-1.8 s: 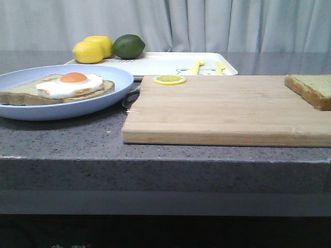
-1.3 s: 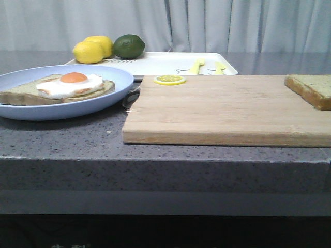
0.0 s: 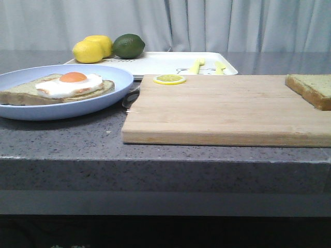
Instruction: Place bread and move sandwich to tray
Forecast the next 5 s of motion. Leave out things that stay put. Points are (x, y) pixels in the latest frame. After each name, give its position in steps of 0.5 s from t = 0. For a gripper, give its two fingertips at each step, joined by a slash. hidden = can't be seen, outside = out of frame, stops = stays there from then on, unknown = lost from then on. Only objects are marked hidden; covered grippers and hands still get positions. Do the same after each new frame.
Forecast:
plain bread slice: (317, 90) (317, 90) (317, 90) (317, 90) (317, 90) (317, 90) (317, 80) (291, 49) (161, 9) (37, 17) (52, 56)
robot's right gripper: outside outside outside outside outside outside outside outside outside outside/(76, 5) (95, 54)/(100, 62)

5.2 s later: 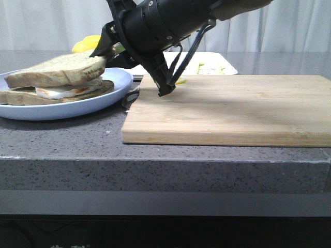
plain bread slice: (58, 70) (55, 71) (56, 72) (56, 72) (56, 72) (56, 72) (56, 72) (56, 72) (56, 72) (54, 72) (52, 65)
light blue plate: (57, 93) (57, 93) (57, 93) (57, 93) (57, 93) (57, 93) (57, 93) (57, 93) (57, 93) (54, 93) (51, 86)
bread slice with fried egg: (57, 90) (57, 90) (57, 90) (57, 90) (57, 90) (57, 90) (57, 90) (57, 90) (57, 90) (54, 91) (51, 86)
robot's left gripper: outside outside outside outside outside outside outside outside outside/(7, 82) outside/(9, 92) outside
robot's right gripper: (96, 59)/(101, 67) (89, 54)/(98, 69) (121, 37)/(134, 61) (260, 12)/(260, 12) outside outside outside outside stops

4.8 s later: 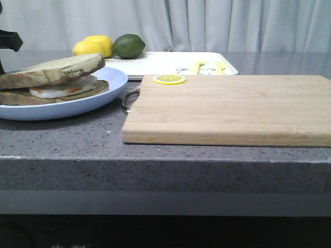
plain bread slice: (51, 72) (53, 57) (91, 30) (129, 4) (140, 36) (145, 45) (148, 48) stops
light blue plate: (51, 93) (50, 76) (92, 46) (133, 17) (139, 50) (143, 57) (145, 61) stops
bread slice with fried egg: (51, 91) (52, 80) (93, 49) (133, 18) (139, 51) (144, 56) (146, 59) stops
robot's left gripper: outside/(1, 92) outside outside (91, 16)/(92, 15) (104, 47)/(105, 46) (103, 47)/(110, 42) (84, 25)/(90, 18) outside outside outside outside

